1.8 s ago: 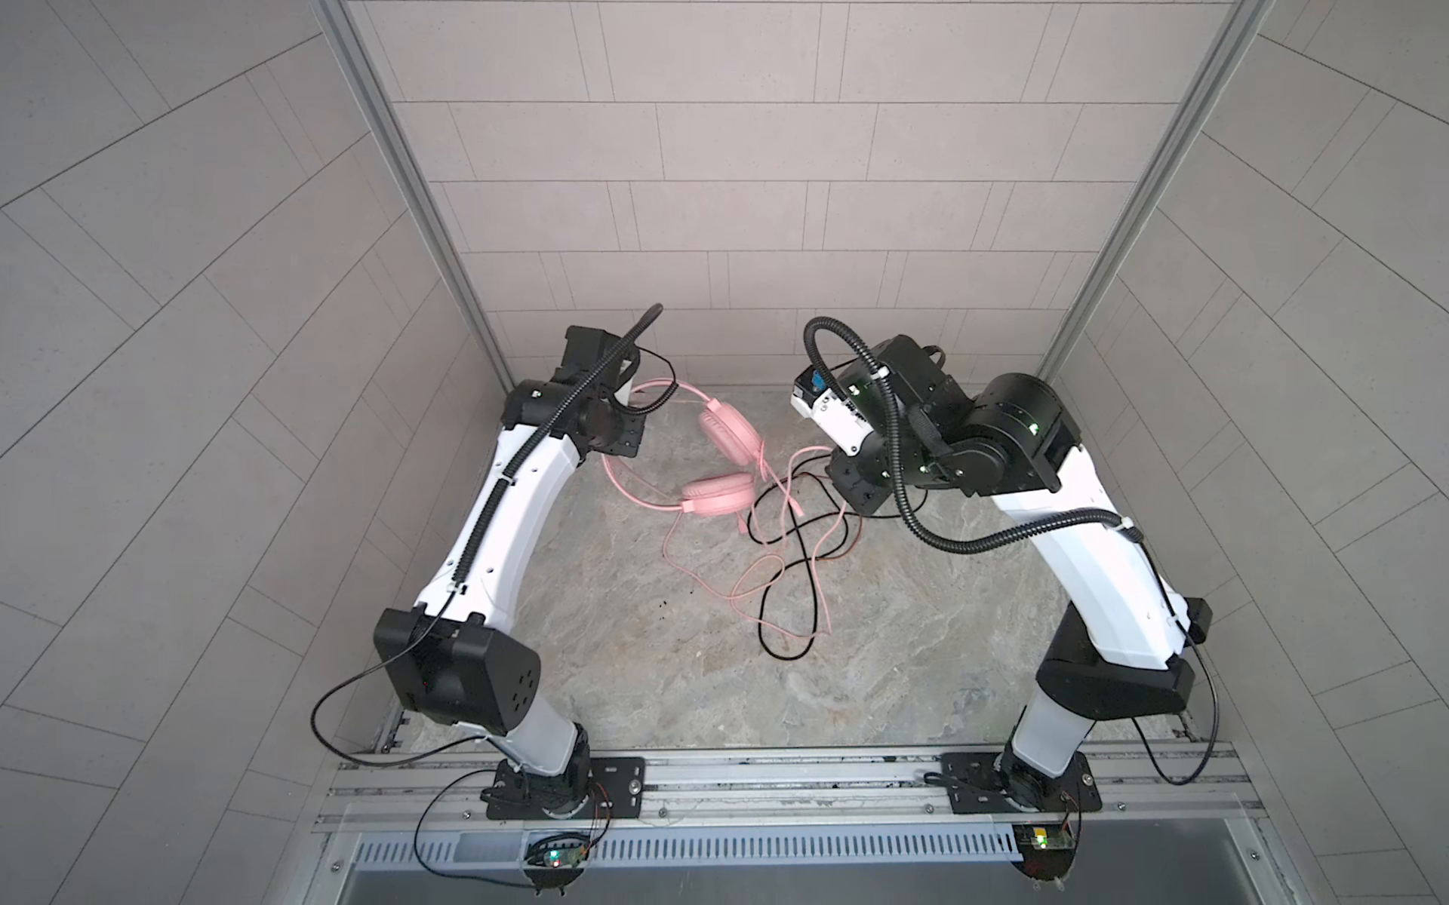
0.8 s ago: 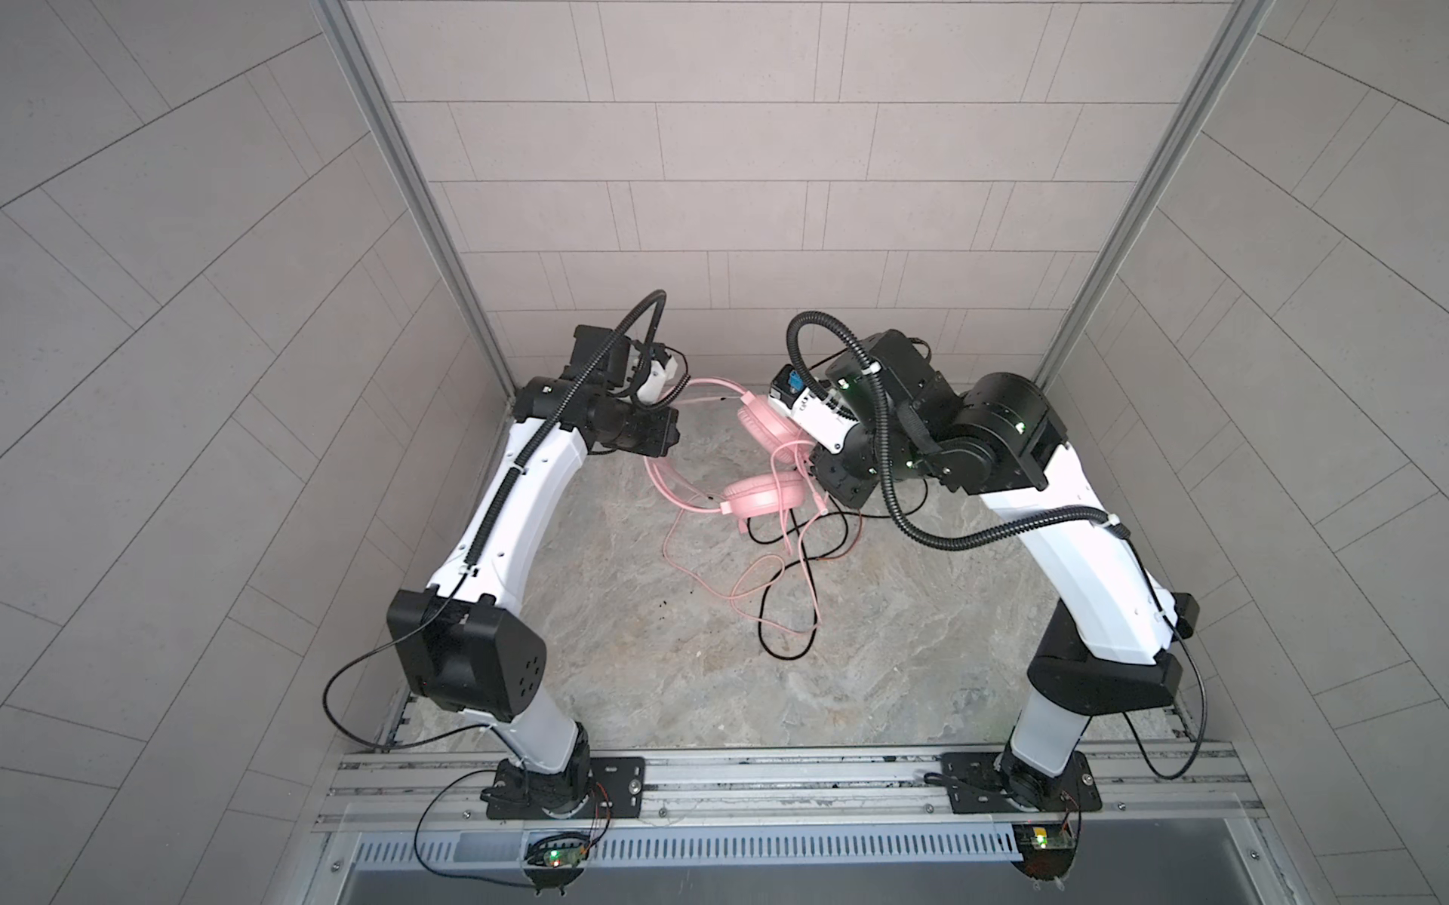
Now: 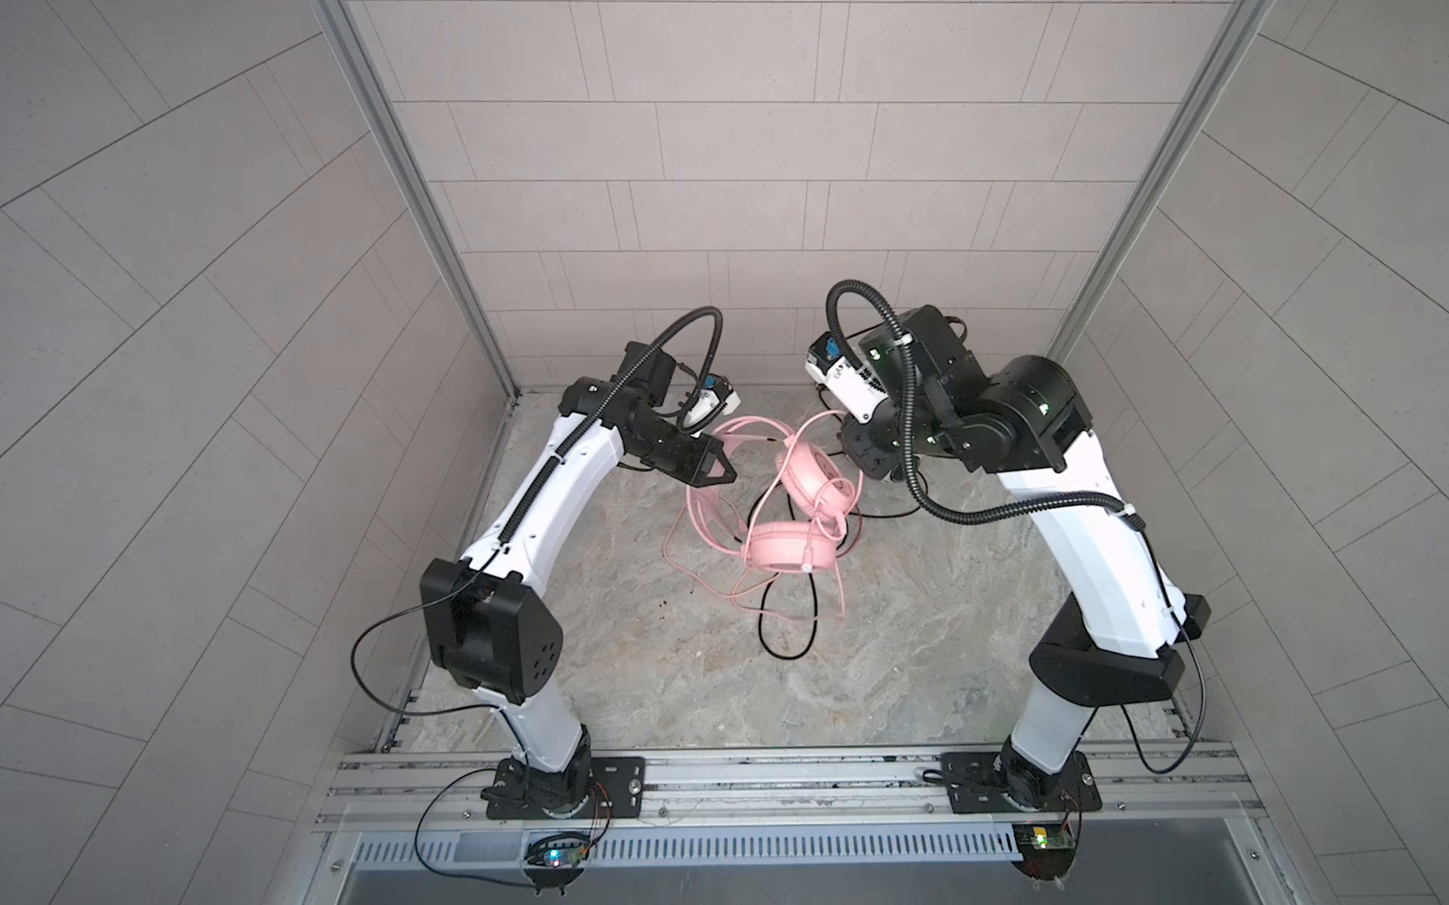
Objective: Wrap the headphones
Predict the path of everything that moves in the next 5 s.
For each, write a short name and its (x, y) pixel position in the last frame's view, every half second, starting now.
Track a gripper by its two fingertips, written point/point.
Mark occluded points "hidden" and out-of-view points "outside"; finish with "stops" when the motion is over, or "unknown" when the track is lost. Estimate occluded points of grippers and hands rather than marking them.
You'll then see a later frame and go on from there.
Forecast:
pink headphones: (774, 495) (795, 543) (779, 501) (756, 440) (726, 388) (666, 324) (615, 325) (591, 353) (606, 387) (664, 432) (722, 474)
left gripper: (736, 475)/(729, 482) (763, 502)/(756, 509) (746, 476)/(740, 483) (726, 426)/(724, 435) (693, 386)/(691, 395) (636, 348)/(638, 357) (575, 360)/(580, 369) (543, 396)/(550, 405) (551, 419)/(559, 427) (600, 444)/(603, 449) (659, 471)/(652, 476)
right gripper: (844, 439)/(849, 446) (838, 430)/(842, 437) (824, 436)/(829, 443) (787, 450)/(791, 457) (744, 484)/(746, 491) (727, 527)/(729, 534) (742, 555)/(747, 561) (772, 568)/(779, 575) (781, 500)/(787, 507) (787, 426)/(791, 433) (804, 370)/(808, 376)

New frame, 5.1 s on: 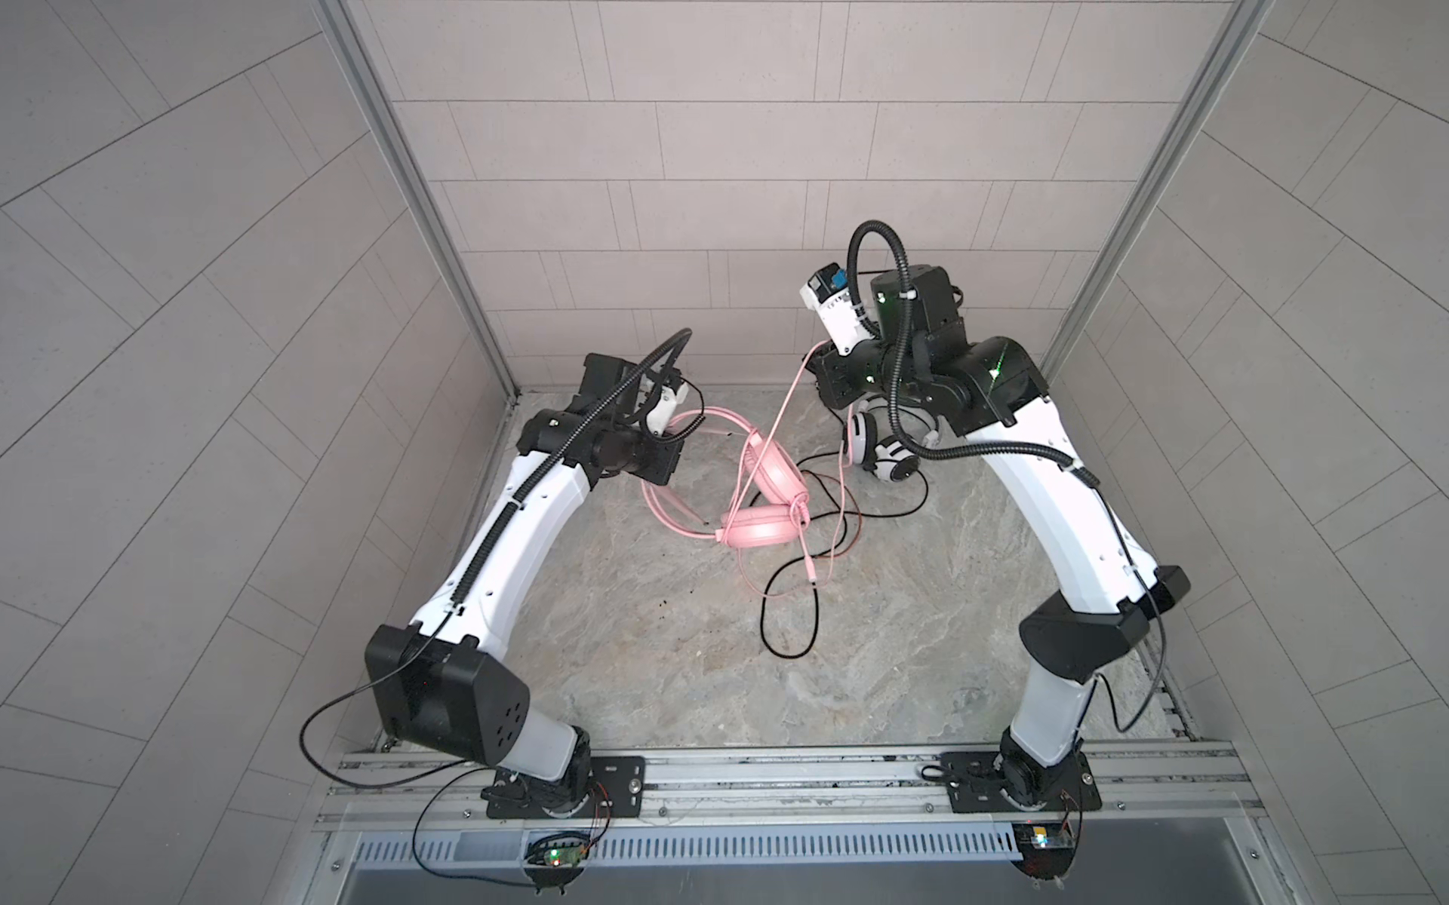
pink headphones: (731, 482) (754, 495) (761, 486) (760, 449) (758, 412) (731, 383) (724, 382) (722, 382) (690, 357) (651, 351) (637, 372)
left gripper: (668, 477)/(661, 482) (709, 468)/(702, 475) (720, 455)/(718, 464) (718, 423)/(717, 433) (716, 391)/(716, 403) (684, 375)/(684, 386) (680, 378)/(680, 389) (680, 379)/(680, 390) (647, 368)/(648, 378) (598, 378)/(603, 387) (580, 401)/(586, 409)
right gripper: (808, 360)/(813, 367) (770, 389)/(774, 396) (783, 434)/(788, 441) (787, 449)/(790, 456) (790, 464)/(792, 471) (754, 468)/(756, 475) (729, 479)/(731, 485) (727, 517)/(729, 524) (739, 556)/(743, 563) (744, 579)/(748, 586) (741, 576)/(747, 583)

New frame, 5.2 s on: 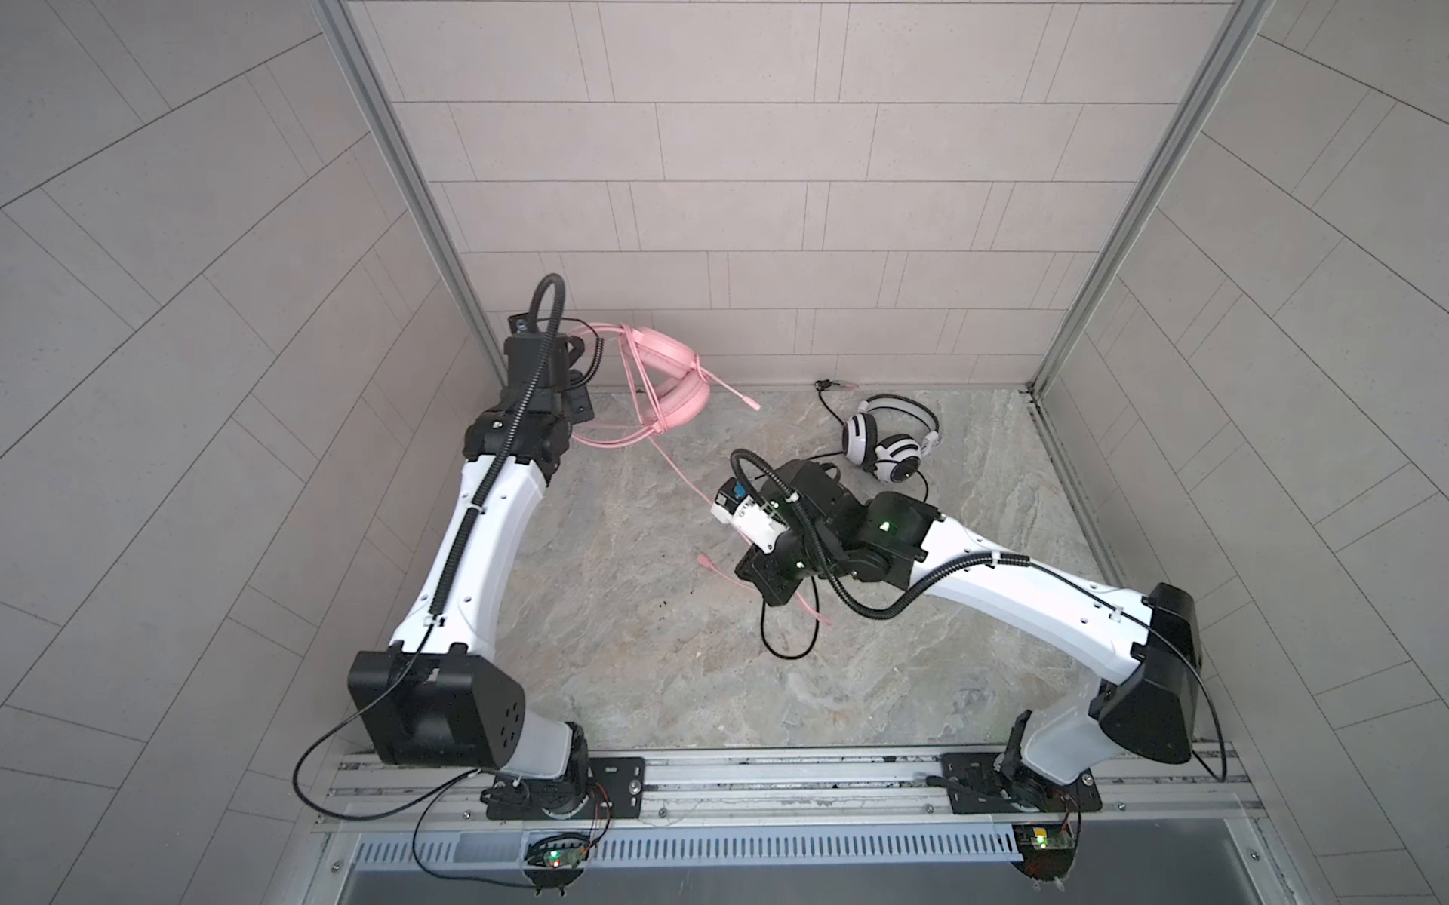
pink headphones: (636, 382) (700, 437) (747, 484) (766, 503) (774, 520) (776, 478) (779, 464) (777, 457) (770, 446) stops
left gripper: (580, 410)/(586, 416) (638, 446)/(632, 450) (690, 475)/(684, 480) (712, 473)/(705, 482) (736, 471)/(731, 480) (736, 428)/(733, 437) (733, 423)/(733, 432) (731, 419)/(729, 428) (722, 414)/(720, 423) stops
right gripper: (740, 570)/(747, 577) (774, 489)/(781, 495) (814, 428)/(819, 435) (811, 409)/(815, 415) (801, 407)/(806, 414) (806, 454)/(810, 461) (765, 552)/(768, 559) (749, 561)/(752, 568) (765, 561)/(768, 568) (741, 569)/(743, 575) (749, 567)/(751, 574)

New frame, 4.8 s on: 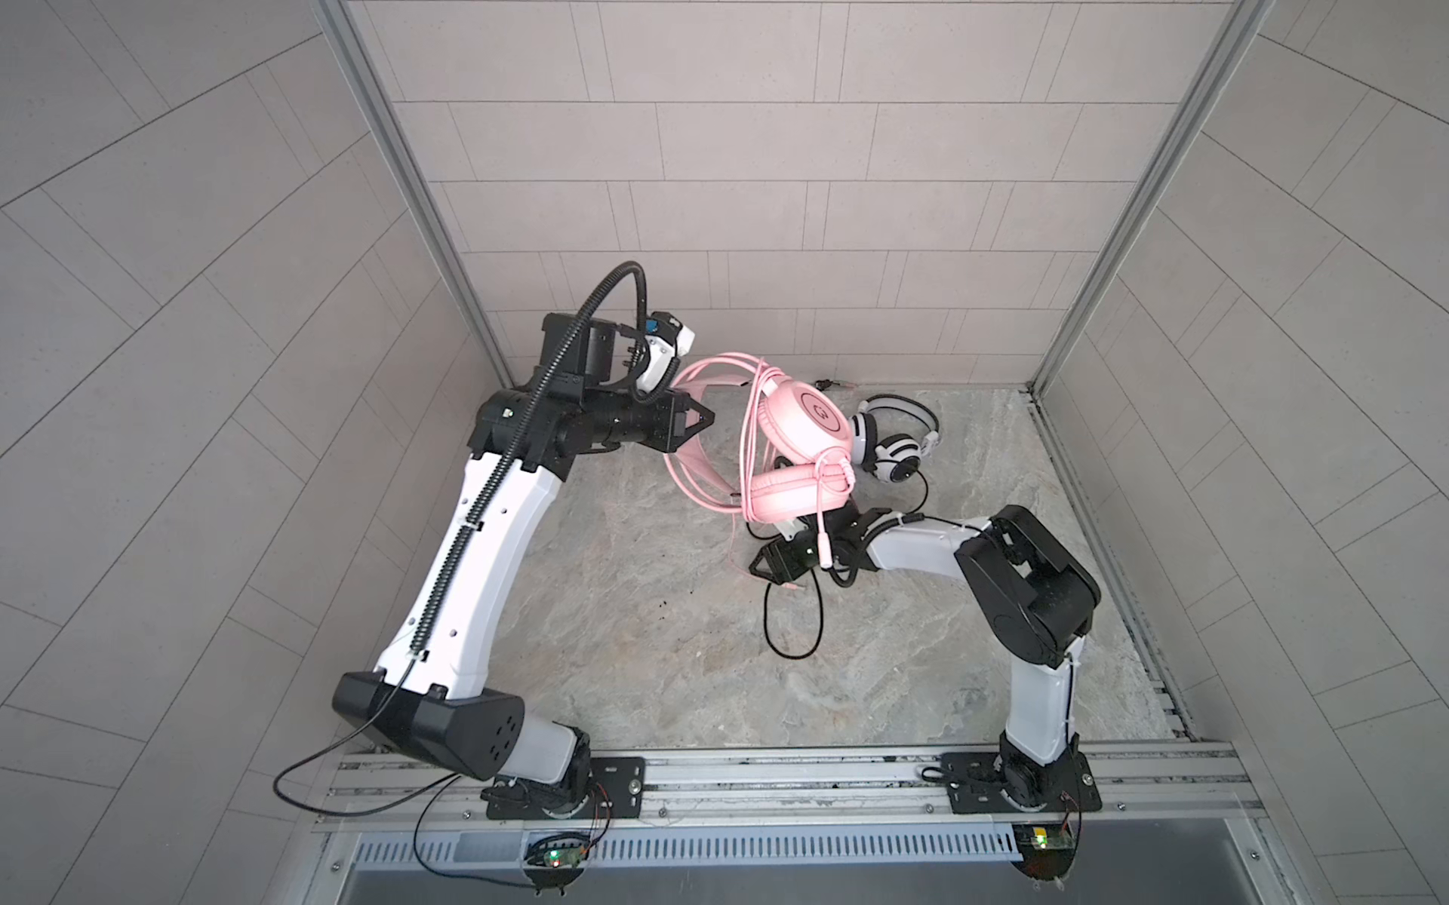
pink headphones: (765, 439) (765, 435) (767, 434) (744, 399) (681, 378) (647, 390) (658, 427) (695, 464) (755, 513) (758, 510) (741, 482)
left gripper: (716, 414)/(713, 423) (716, 410)/(715, 419) (718, 412)/(718, 421) (684, 392)/(684, 401) (630, 395)/(634, 402) (599, 416)/(606, 423) (605, 447)/(611, 454) (643, 470)/(646, 477) (707, 494)/(705, 501) (715, 495)/(713, 502) (700, 478)/(699, 487)
right gripper: (749, 566)/(752, 572) (747, 570)/(750, 576) (739, 572)/(741, 579) (762, 578)/(766, 585) (776, 613)/(782, 620) (796, 608)/(803, 615) (791, 555)/(798, 562) (777, 485)/(783, 492) (791, 395)/(796, 402) (796, 461)/(801, 467) (785, 496)/(788, 503)

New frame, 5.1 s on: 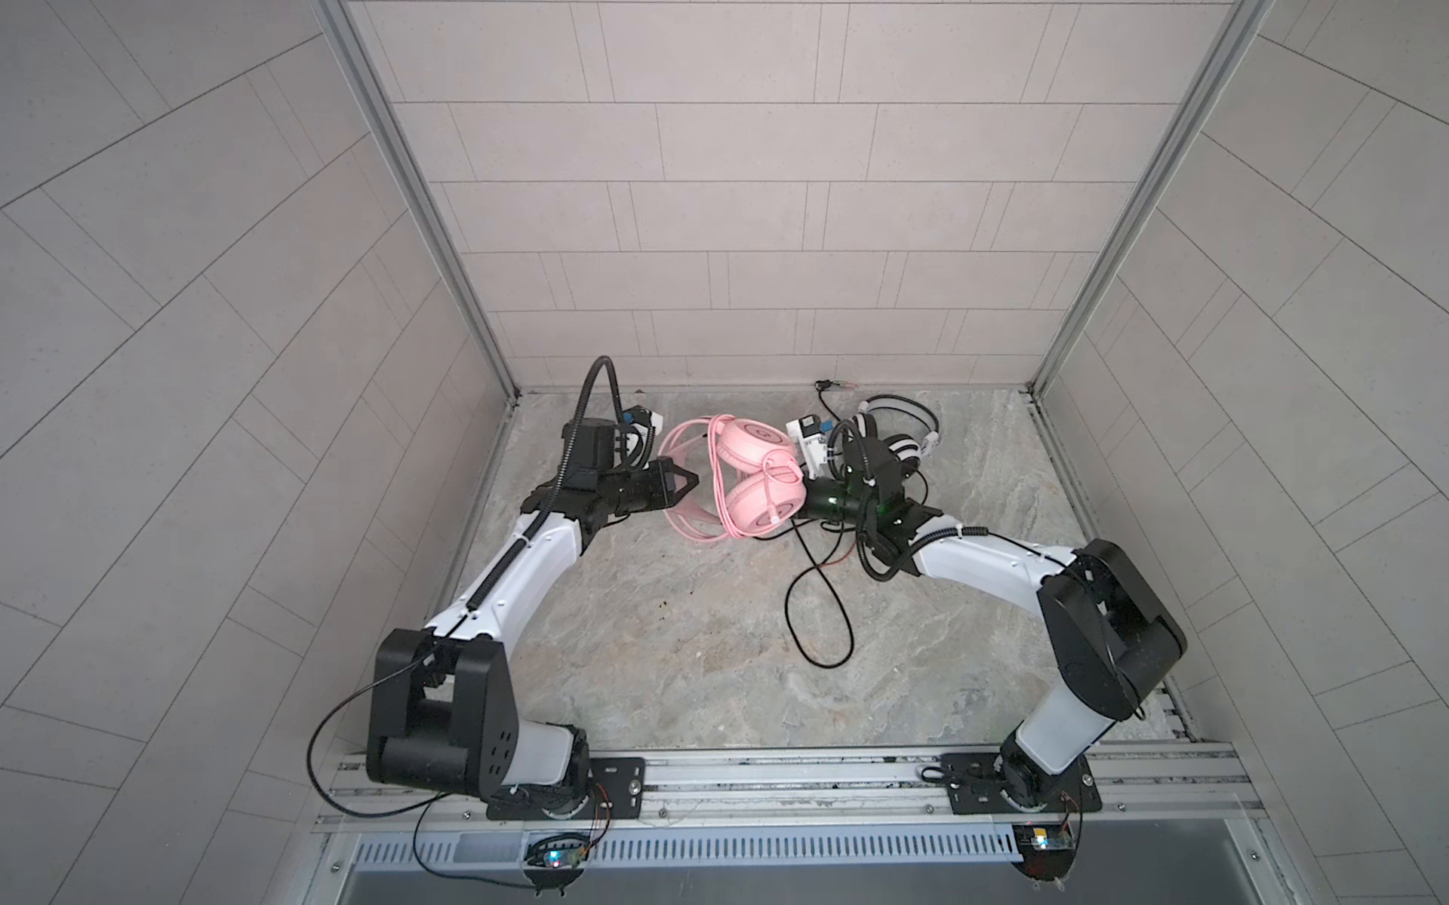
pink headphones: (738, 477) (686, 462) (636, 462) (631, 458) (622, 461) stops
black and white headphones: (892, 439) (892, 439) (892, 439) (892, 439) (892, 439) (892, 439) (892, 439) (892, 440) (892, 442) (893, 460) (876, 488)
left gripper: (697, 475)/(697, 484) (638, 491)/(641, 500) (607, 498)/(607, 509) (608, 487)/(604, 503) (603, 483)/(586, 516) (595, 476)/(576, 505) (590, 475)/(591, 495) (615, 463)/(619, 485) (652, 447)/(654, 475) (704, 448)/(704, 479) (754, 454)/(748, 482)
right gripper: (783, 500)/(786, 507) (731, 482)/(733, 489) (681, 462)/(684, 471) (667, 485)/(671, 496) (673, 486)/(672, 505) (705, 465)/(711, 485) (873, 429)/(878, 452) (917, 422)/(922, 439) (922, 426)/(929, 435) (919, 446)/(926, 455) (899, 460)/(906, 467)

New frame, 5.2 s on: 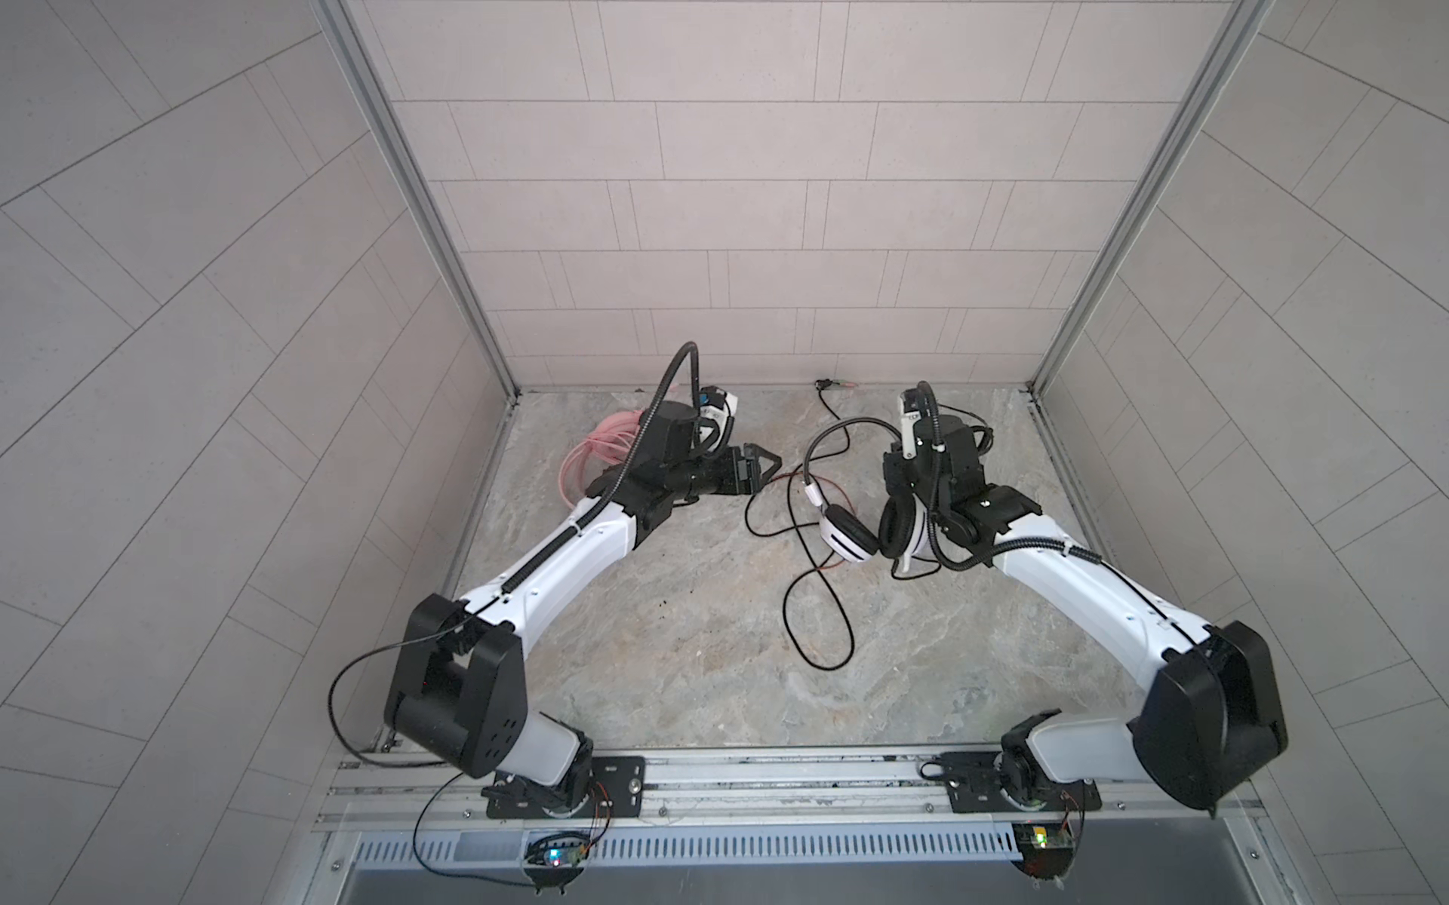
black and white headphones: (865, 500) (858, 509) (841, 522) (787, 493) (744, 446) (716, 396) (696, 318) (697, 312) (698, 316) (699, 333) (700, 346)
left gripper: (779, 457)/(770, 482) (813, 471)/(795, 502) (781, 489)/(770, 502) (728, 468)/(720, 475) (691, 434)/(685, 442) (668, 403)/(663, 412) (656, 333)/(652, 342) (659, 327)/(654, 336) (659, 332)/(654, 341) (657, 349)/(653, 358) (657, 362)/(652, 371)
right gripper: (888, 466)/(894, 473) (863, 482)/(869, 489) (846, 486)/(856, 494) (865, 446)/(880, 480) (878, 460)/(884, 493) (876, 505)/(872, 529) (835, 520)/(839, 544) (801, 514)/(811, 531) (806, 493)/(810, 500) (872, 458)/(877, 466) (921, 432)/(926, 441)

